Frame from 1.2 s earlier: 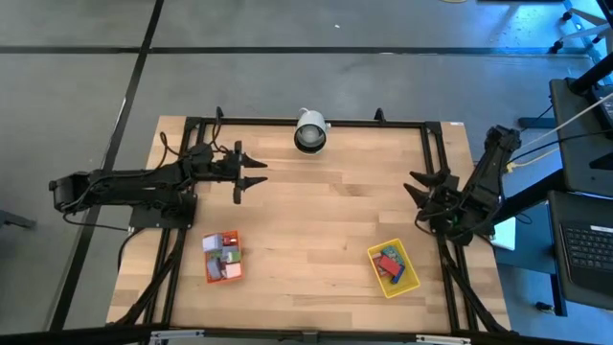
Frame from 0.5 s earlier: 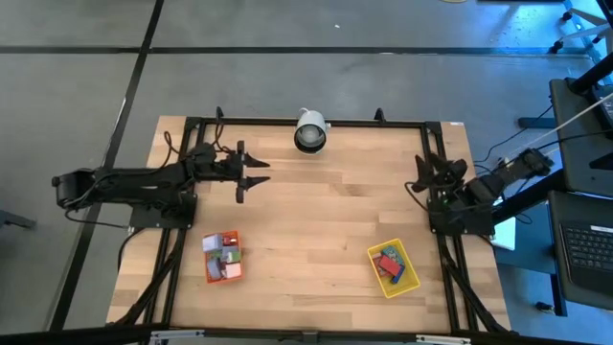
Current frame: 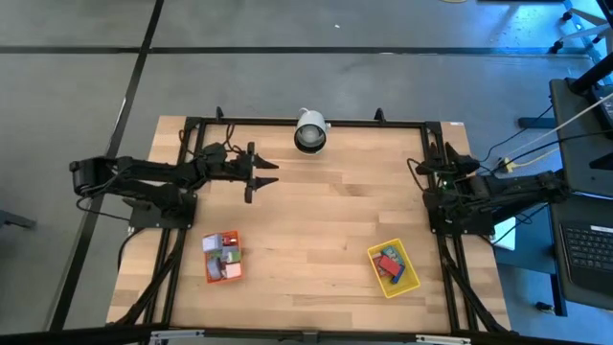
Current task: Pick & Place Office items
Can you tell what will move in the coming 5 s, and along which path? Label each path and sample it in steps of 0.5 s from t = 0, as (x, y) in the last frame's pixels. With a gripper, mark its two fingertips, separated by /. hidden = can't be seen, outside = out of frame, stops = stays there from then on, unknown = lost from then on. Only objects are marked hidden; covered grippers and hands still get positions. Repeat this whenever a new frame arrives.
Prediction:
robot's left gripper: (279, 168)/(279, 179) (277, 168)/(276, 179) (277, 168)/(276, 179) (278, 170)/(276, 181) (278, 171)/(276, 182) (278, 164)/(277, 175) (278, 161)/(278, 172) (253, 165)/(254, 176) (251, 176)/(251, 187) (250, 173)/(251, 184) (251, 178)/(251, 189)
robot's right gripper: (433, 142)/(446, 142) (417, 153)/(430, 149) (405, 162)/(415, 155) (397, 206)/(394, 188) (382, 206)/(380, 190) (379, 196)/(378, 182) (379, 194)/(378, 180) (379, 194)/(377, 180) (378, 190)/(378, 177) (378, 191)/(377, 177) (377, 181)/(379, 170)

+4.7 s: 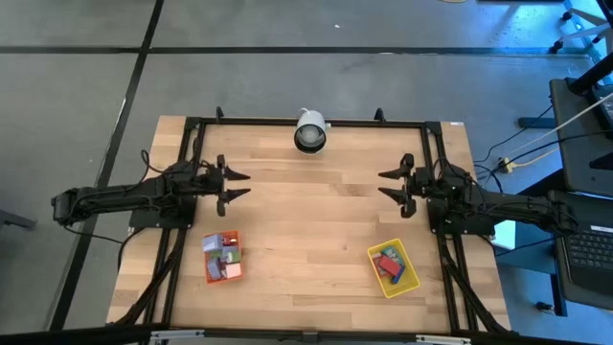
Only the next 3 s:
robot's right gripper: (378, 189)/(378, 176) (378, 176)/(380, 167) (378, 182)/(379, 174) stops

